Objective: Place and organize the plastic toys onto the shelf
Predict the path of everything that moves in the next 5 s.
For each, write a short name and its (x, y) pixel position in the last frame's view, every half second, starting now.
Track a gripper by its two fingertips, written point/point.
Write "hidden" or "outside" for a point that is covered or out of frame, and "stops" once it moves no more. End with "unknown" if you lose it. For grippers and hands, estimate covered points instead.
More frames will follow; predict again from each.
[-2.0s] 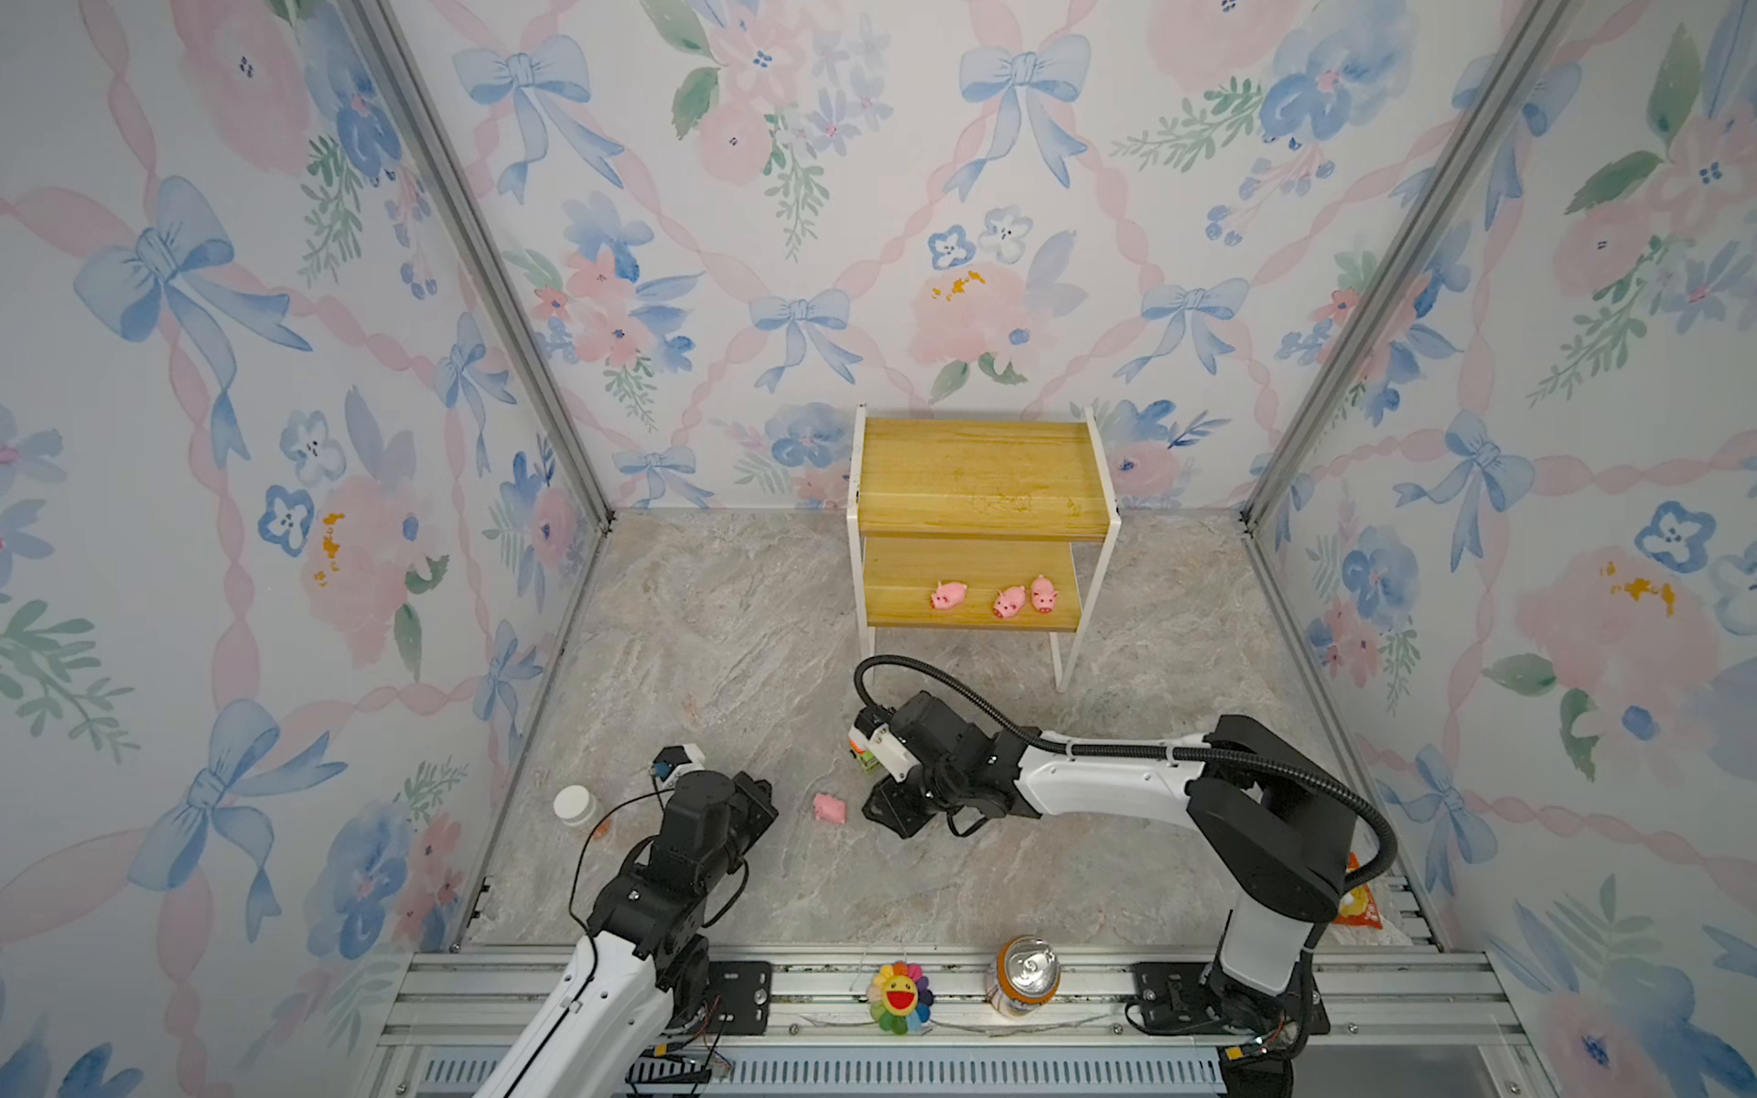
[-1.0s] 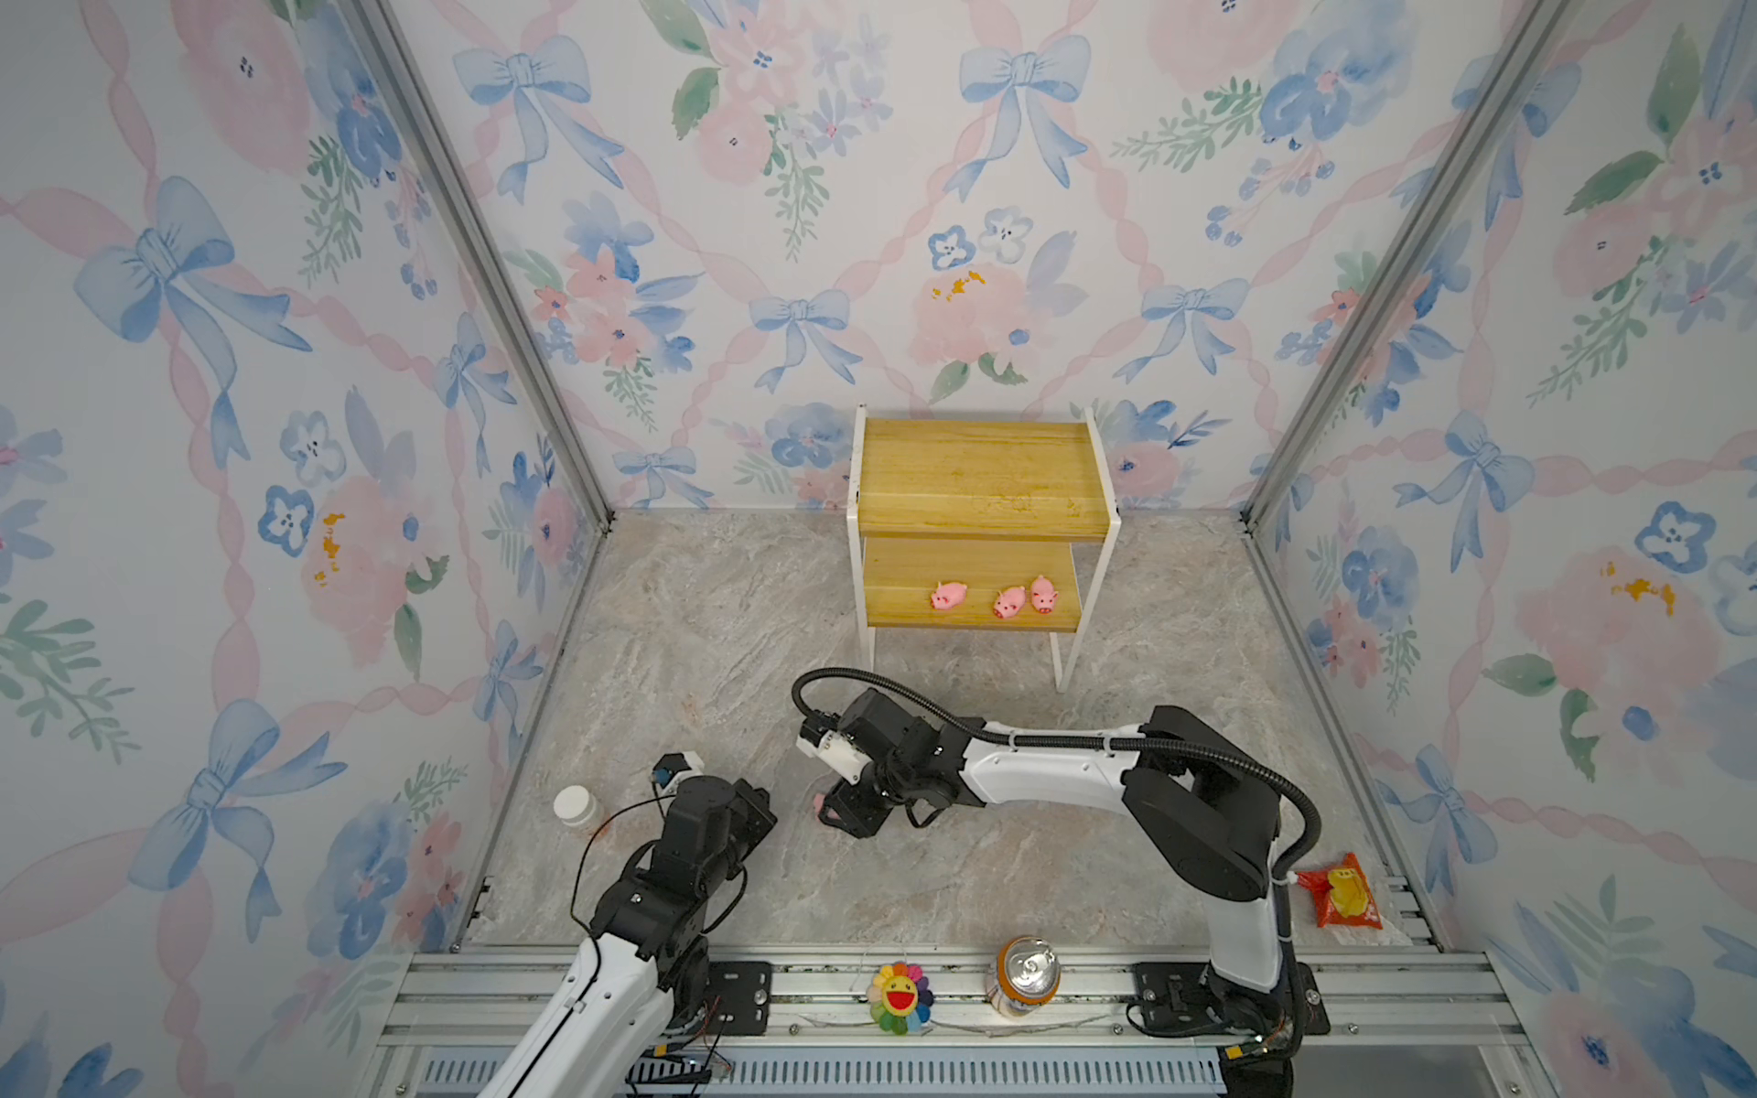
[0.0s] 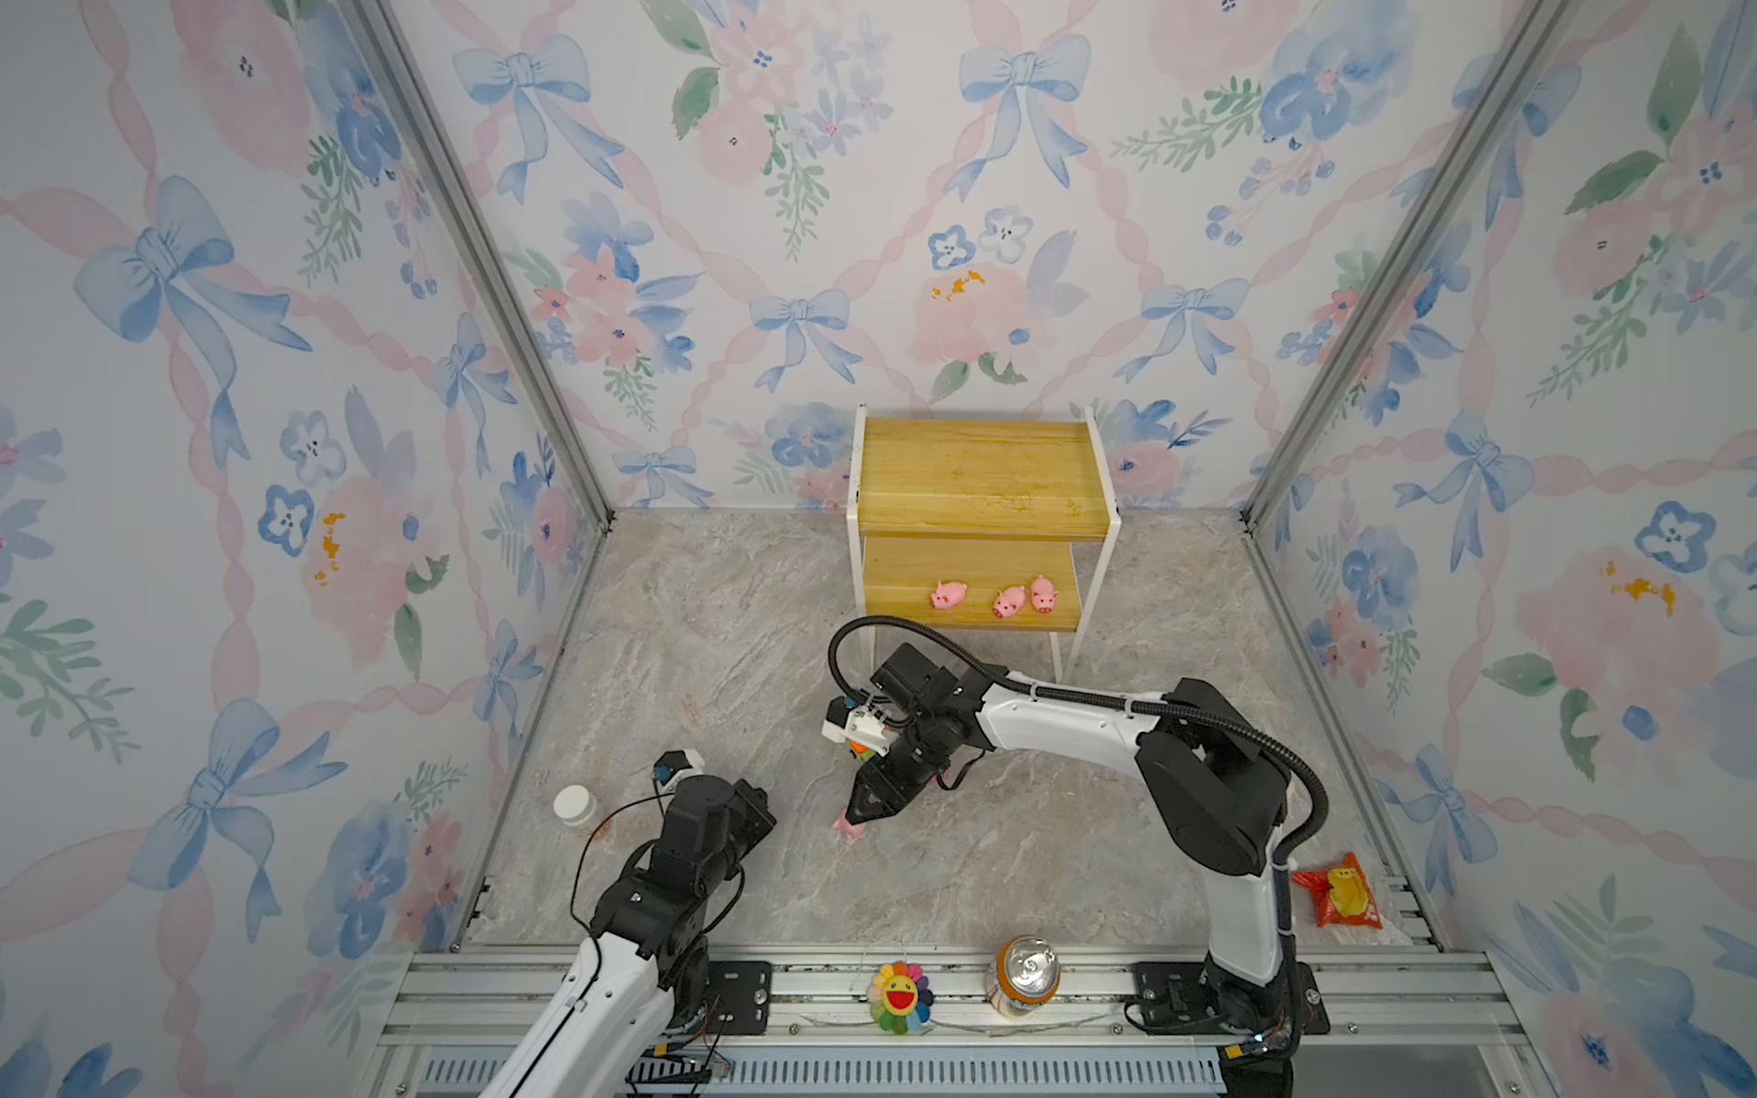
pink toy pig: (846, 821) (843, 851) hidden hidden hidden hidden (832, 800) (824, 780) stops
robot's left gripper: (762, 793)/(762, 793) (763, 794)/(763, 794) (784, 796)/(802, 787) stops
robot's right gripper: (849, 822)/(860, 811) (880, 841)/(893, 827) (865, 867)/(884, 846) (830, 872)/(852, 847) (839, 857)/(860, 836) (840, 830)/(852, 820) (827, 802)/(839, 793) (825, 779)/(839, 771) (816, 772)/(833, 762) (804, 758)/(826, 745) (810, 760)/(836, 742)

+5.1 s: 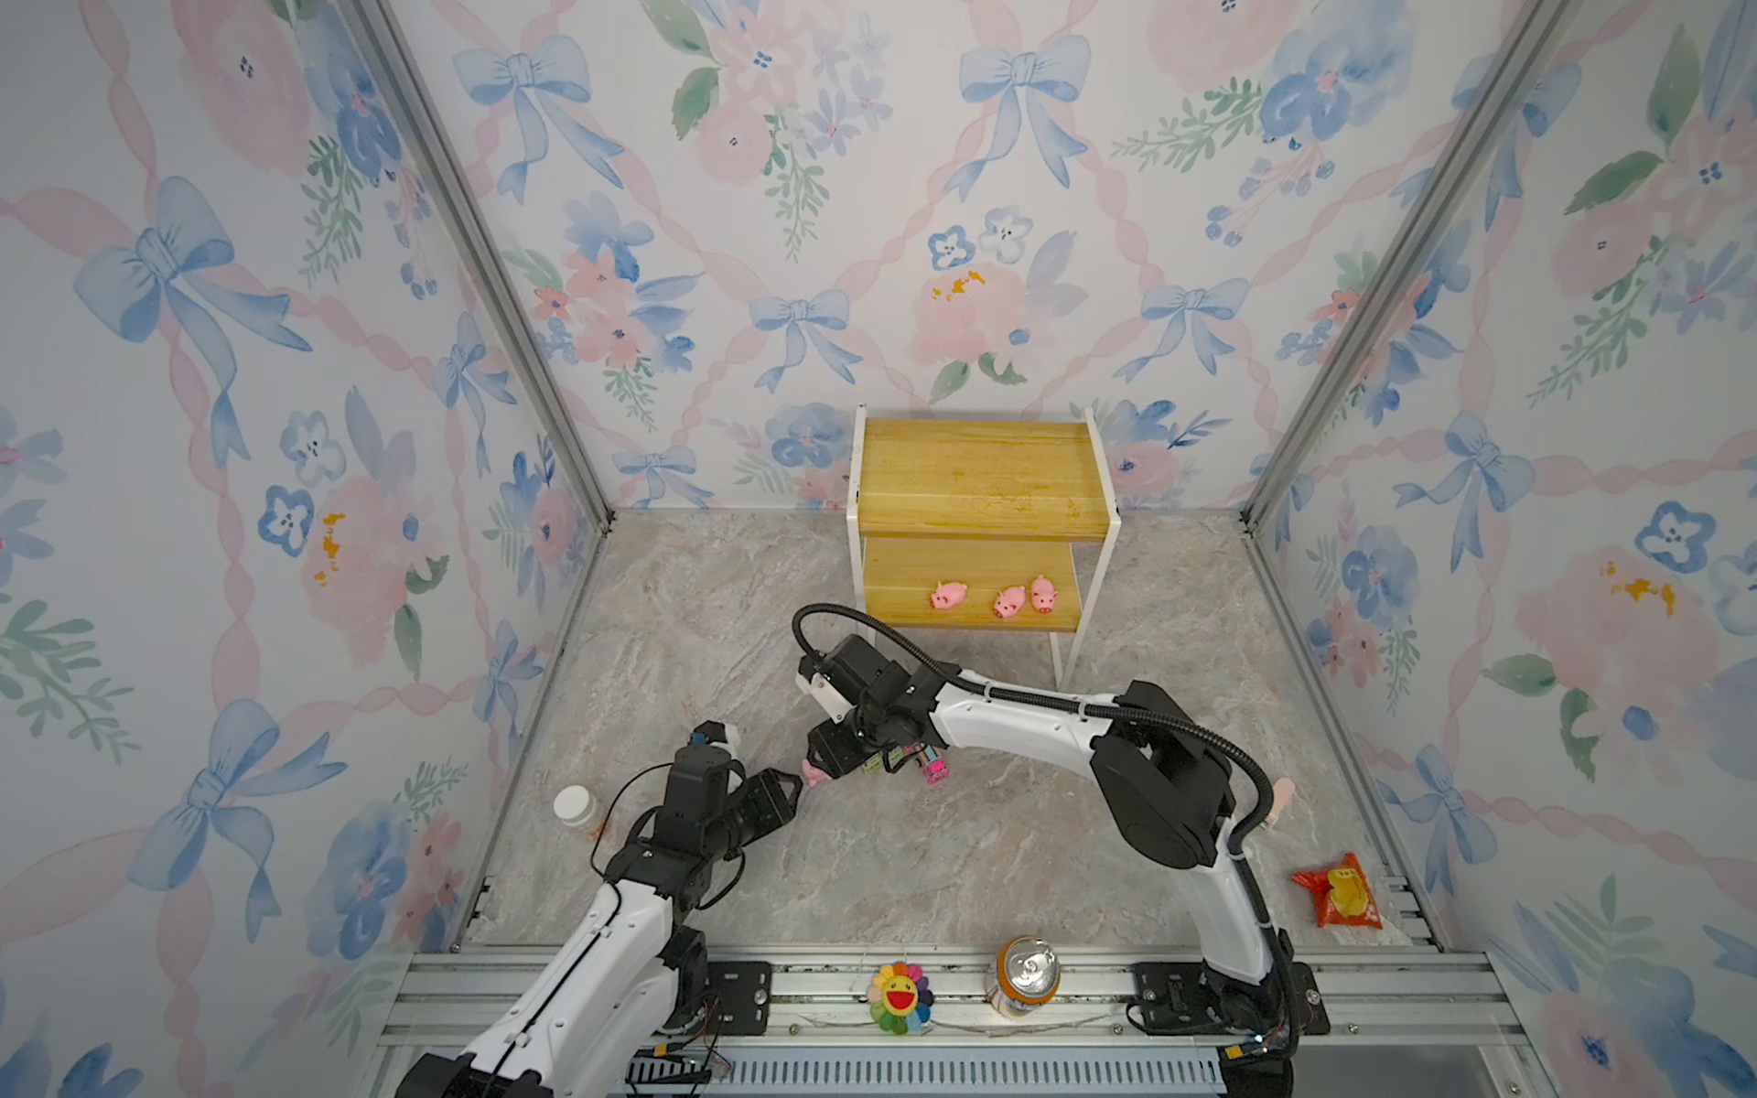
pink toy pig: (815, 774) (821, 780) (824, 790) (820, 806) (819, 804) (822, 804) (828, 803) (837, 800) stops
robot's left gripper: (775, 793)/(798, 779) (774, 794)/(797, 780) (774, 794)/(796, 780) (773, 796)/(796, 782) (774, 796)/(797, 782) (774, 795)/(796, 782) (774, 795)/(795, 782) (789, 795)/(809, 783) (815, 790)/(826, 784) (831, 785)/(841, 780) (835, 788)/(845, 784)
robot's right gripper: (812, 759)/(838, 741) (807, 748)/(833, 729) (819, 776)/(844, 754) (818, 797)/(840, 771) (824, 796)/(845, 770) (822, 804)/(842, 779) (842, 810)/(863, 785) (882, 814)/(903, 790) (880, 804)/(902, 780) (889, 807)/(912, 783) (897, 811)/(919, 787)

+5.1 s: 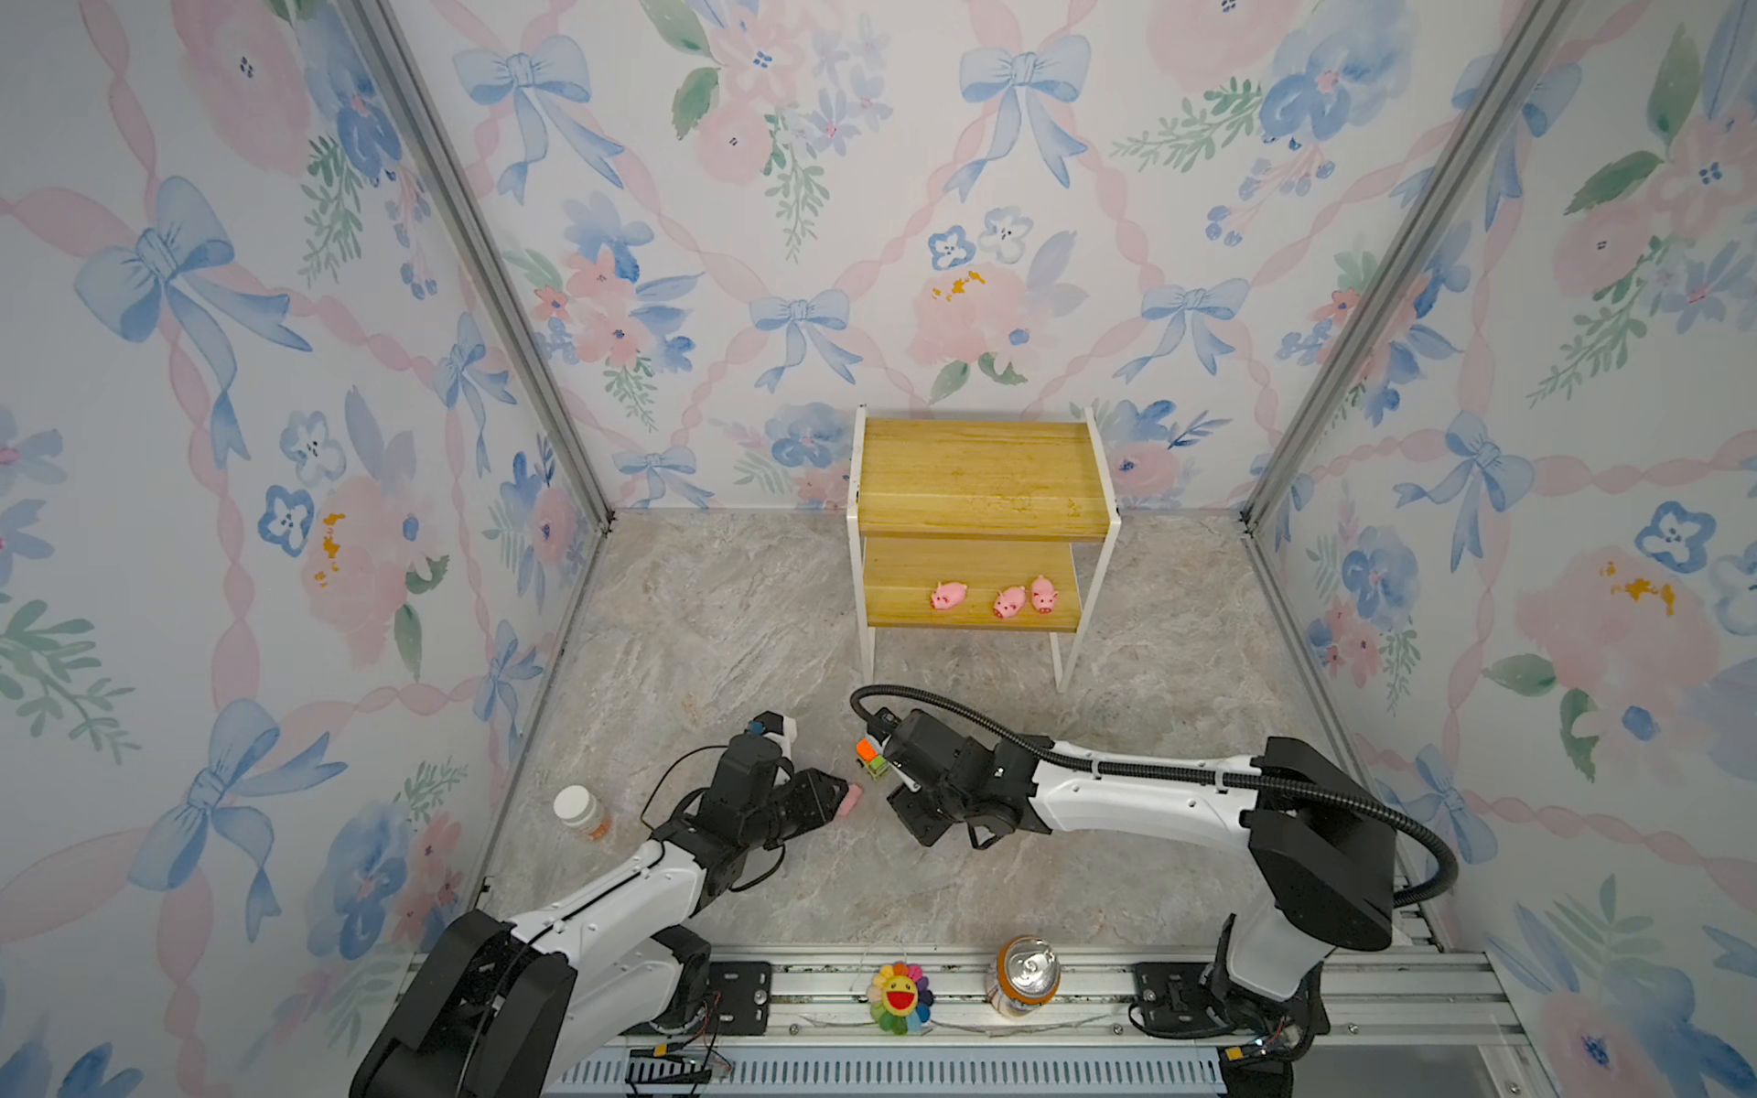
robot's right gripper: (895, 809)/(918, 786) (887, 806)/(906, 789) (893, 814)/(916, 794) (889, 813)/(912, 794) (882, 796)/(905, 780) (870, 791)/(893, 776) (868, 799)/(891, 782) (876, 818)/(899, 799) (879, 837)/(896, 811) (882, 820)/(890, 791) (879, 834)/(881, 801)

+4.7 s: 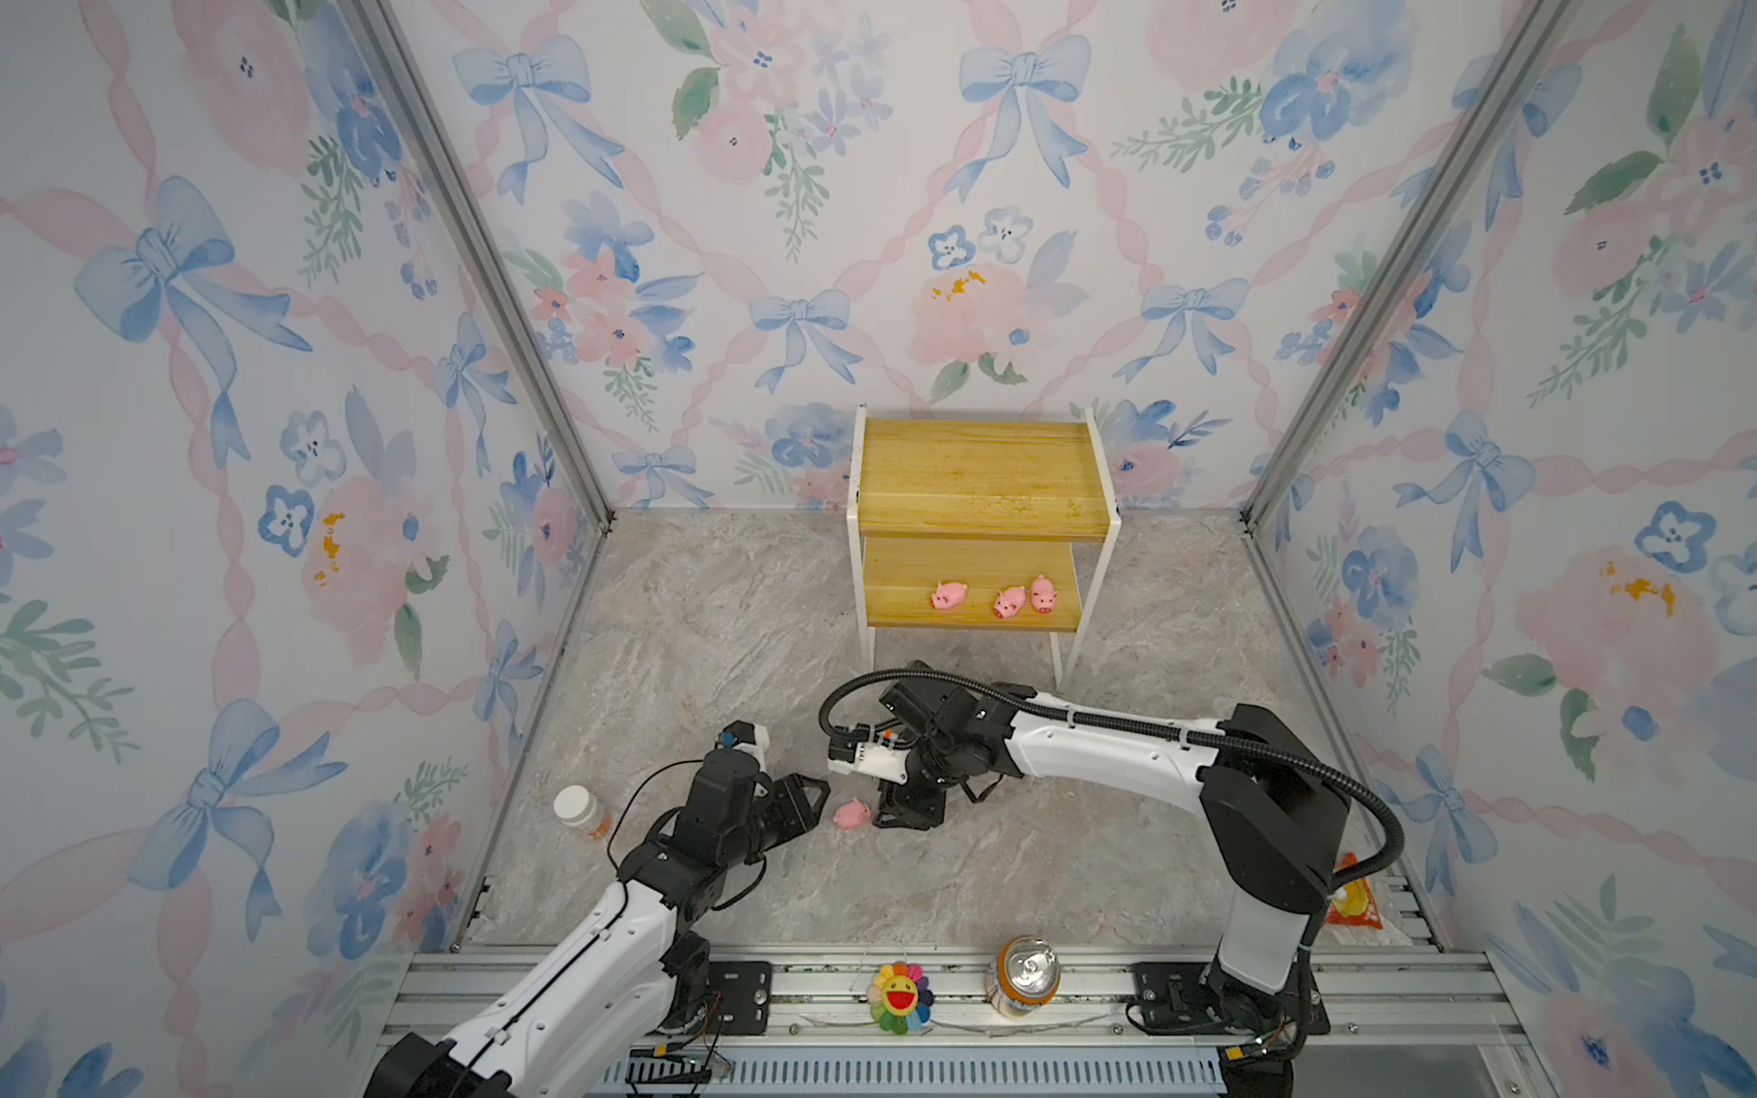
pink toy pig: (851, 815) (851, 815) (848, 815) (848, 813) (848, 813) (848, 813) (848, 813) (878, 745) (925, 653) hidden hidden
robot's right gripper: (877, 826)/(882, 794) (875, 834)/(876, 801) (859, 823)/(857, 792) (860, 829)/(857, 799) (855, 828)/(853, 799) (855, 829)/(853, 802) (854, 824)/(855, 808) (857, 758)/(865, 745) (933, 654)/(951, 651) (921, 639)/(938, 638) (896, 634)/(912, 635)

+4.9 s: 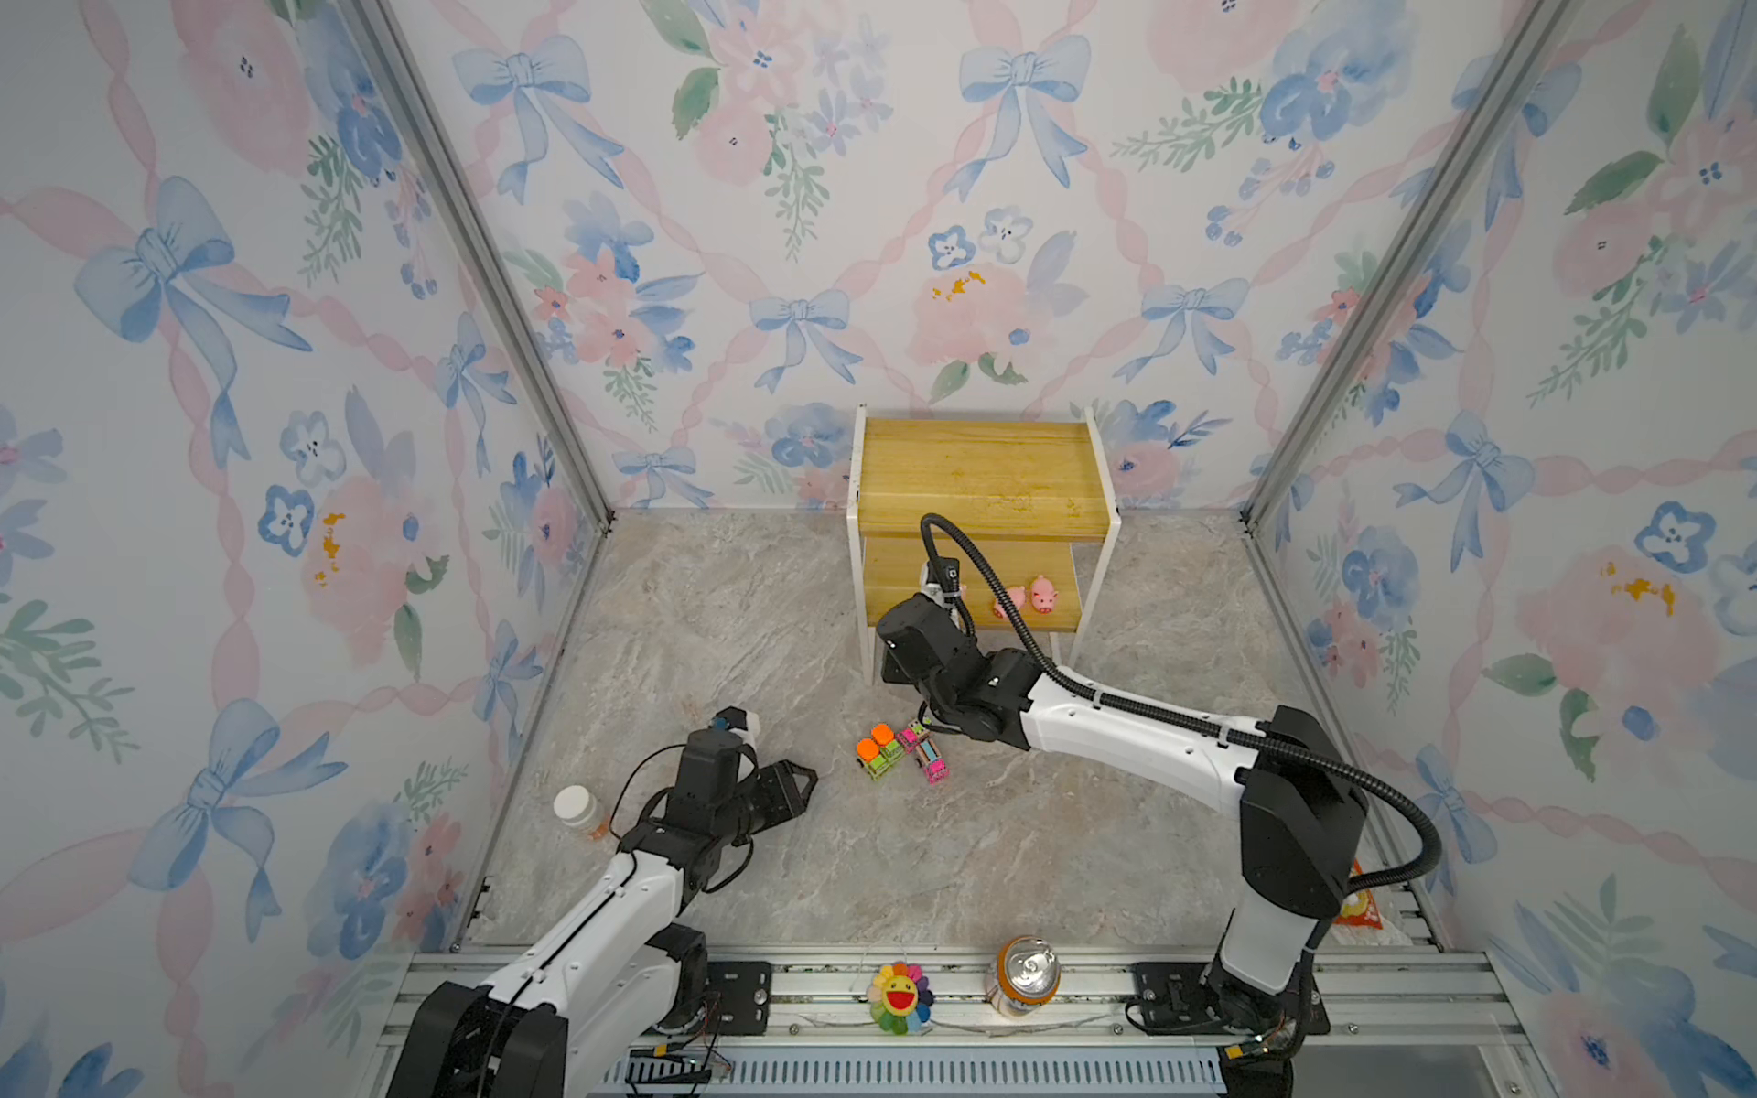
robot's right gripper: (900, 629)/(916, 630) (889, 625)/(905, 627) (887, 612)/(903, 614) (868, 602)/(884, 604) (865, 604)/(881, 606) (874, 607)/(890, 608) (872, 607)/(891, 608) (871, 607)/(890, 607) (872, 607)/(891, 605) (890, 606)/(910, 607) (900, 598)/(919, 601)

